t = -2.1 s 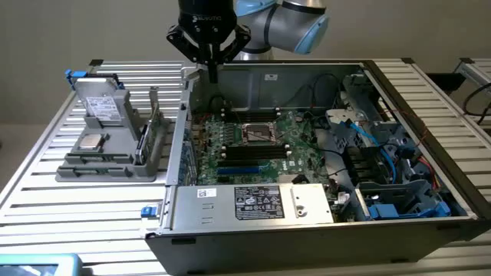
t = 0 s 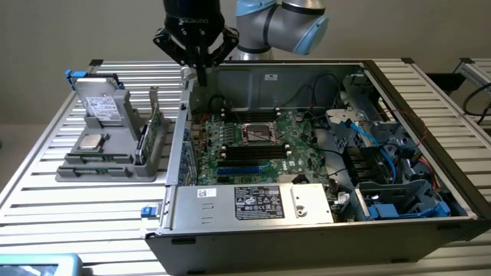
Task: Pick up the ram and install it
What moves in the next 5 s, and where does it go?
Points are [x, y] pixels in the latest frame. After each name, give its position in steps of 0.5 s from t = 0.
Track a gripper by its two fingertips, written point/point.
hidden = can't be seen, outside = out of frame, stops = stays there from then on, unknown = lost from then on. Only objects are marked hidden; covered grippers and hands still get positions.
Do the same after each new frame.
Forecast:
gripper: [206, 84]/[205, 84] [192, 85]/[192, 85] [179, 86]/[179, 86] [167, 88]/[167, 88] [155, 89]/[155, 89] [143, 90]/[142, 90] [129, 91]/[129, 91] [116, 92]/[116, 92] [103, 93]/[102, 93] [90, 94]/[90, 94] [79, 96]/[78, 96]

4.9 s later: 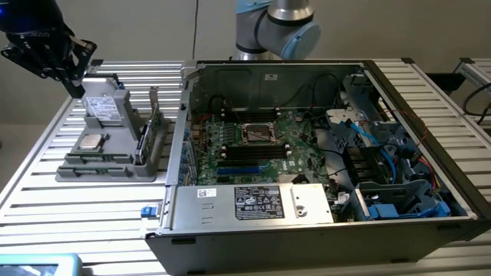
gripper: [81, 96]/[81, 96] [71, 97]/[71, 97] [68, 100]/[67, 100] [66, 103]/[65, 103] [67, 107]/[67, 107] stops

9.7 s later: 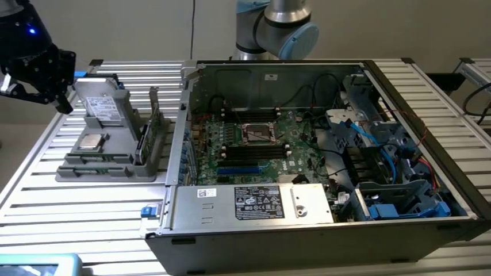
gripper: [66, 112]/[66, 112] [67, 112]/[66, 112] [67, 112]/[67, 112] [67, 112]/[67, 112] [67, 112]/[67, 112] [67, 112]/[67, 112] [67, 112]/[67, 112] [67, 112]/[67, 112] [69, 109]/[65, 116] [72, 108]/[65, 120] [75, 111]/[68, 123]

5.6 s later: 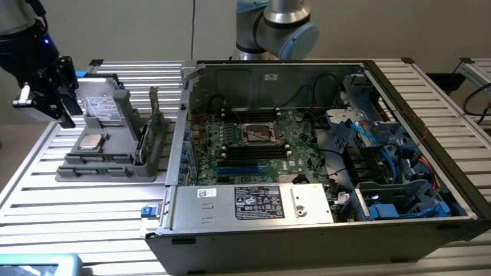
gripper: [77, 115]/[70, 127] [78, 118]/[71, 130] [79, 121]/[72, 133] [79, 122]/[73, 134] [80, 123]/[73, 135] [80, 124]/[73, 137] [80, 127]/[74, 140] [81, 132]/[74, 145] [83, 135]/[77, 148] [86, 139]/[80, 152] [88, 142]/[82, 155]

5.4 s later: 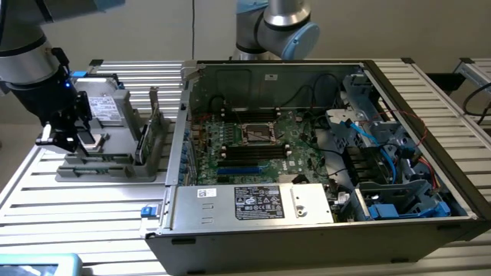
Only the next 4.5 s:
gripper: [90, 144]/[84, 157] [92, 148]/[86, 161] [94, 151]/[88, 164] [96, 154]/[90, 167] [98, 157]/[92, 170] [99, 159]/[94, 172] [101, 161]/[96, 174] [102, 162]/[96, 175] [102, 165]/[98, 174] [100, 168]/[99, 170]

